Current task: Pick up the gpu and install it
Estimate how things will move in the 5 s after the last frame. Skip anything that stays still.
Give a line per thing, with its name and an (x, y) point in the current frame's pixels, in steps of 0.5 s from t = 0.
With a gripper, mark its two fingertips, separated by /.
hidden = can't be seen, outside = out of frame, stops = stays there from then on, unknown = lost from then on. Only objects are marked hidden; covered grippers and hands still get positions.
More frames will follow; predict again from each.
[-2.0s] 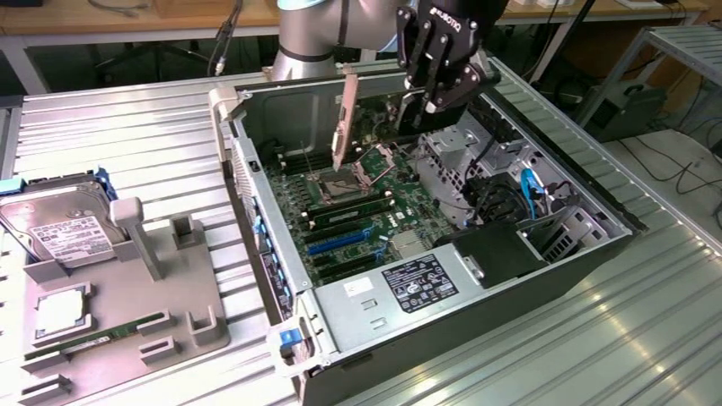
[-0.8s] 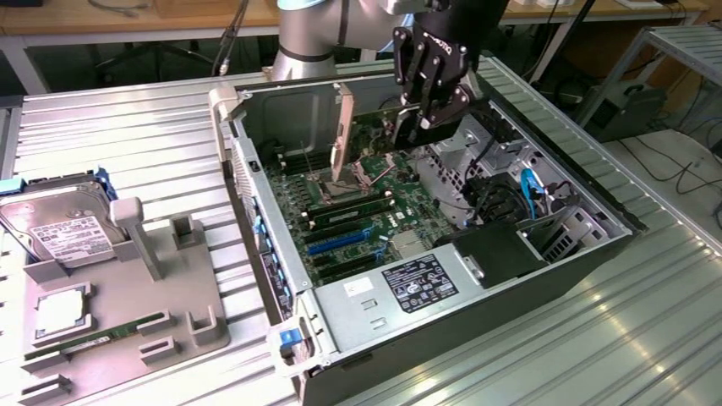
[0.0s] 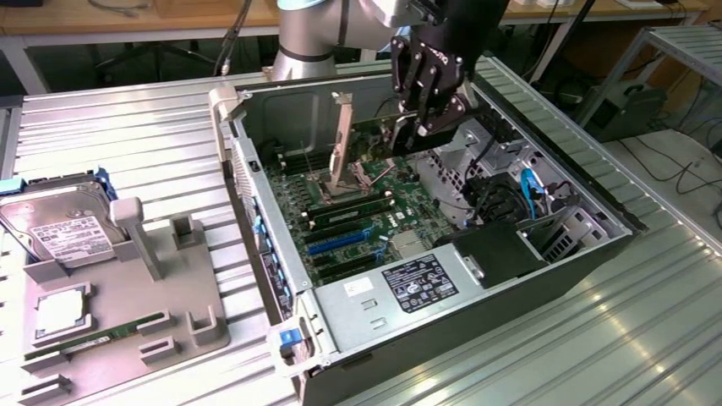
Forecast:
graphics card with metal bracket: (393, 139) (391, 143) (388, 148) (384, 154) (378, 162) (375, 166) (373, 168) (373, 170) (371, 174) (368, 180) (364, 186)
gripper: (406, 133)/(414, 143) (404, 139)/(412, 150) (403, 143)/(410, 154) (399, 147)/(406, 157) (393, 153)/(399, 164) (388, 157)/(394, 167) (387, 160)/(393, 171) (386, 162)/(393, 172) (385, 164)/(391, 175) (381, 169)/(387, 180) (378, 174)/(385, 184)

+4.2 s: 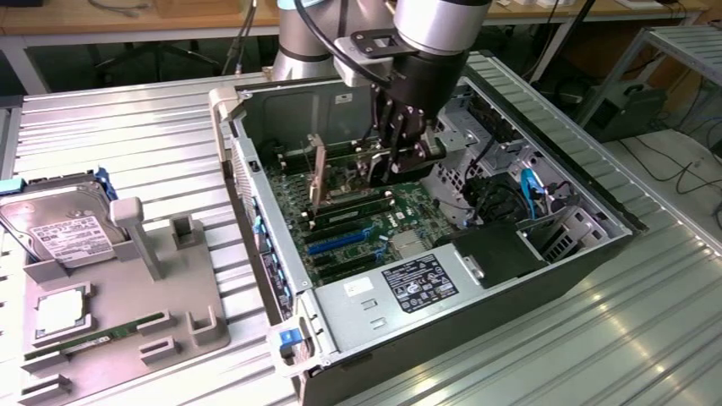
graphics card with metal bracket: (370, 176) (366, 182) (362, 188) (358, 195) (354, 199) (350, 201) (347, 205) (344, 209) (343, 213) (342, 218) (341, 220)
gripper: (384, 166)/(390, 177) (380, 171)/(386, 182) (375, 176)/(382, 187) (370, 183)/(376, 194) (366, 186)/(372, 197) (362, 189)/(368, 199) (359, 193)/(364, 203) (355, 196)/(361, 207) (355, 202)/(360, 213) (354, 208)/(359, 218) (353, 210)/(358, 221)

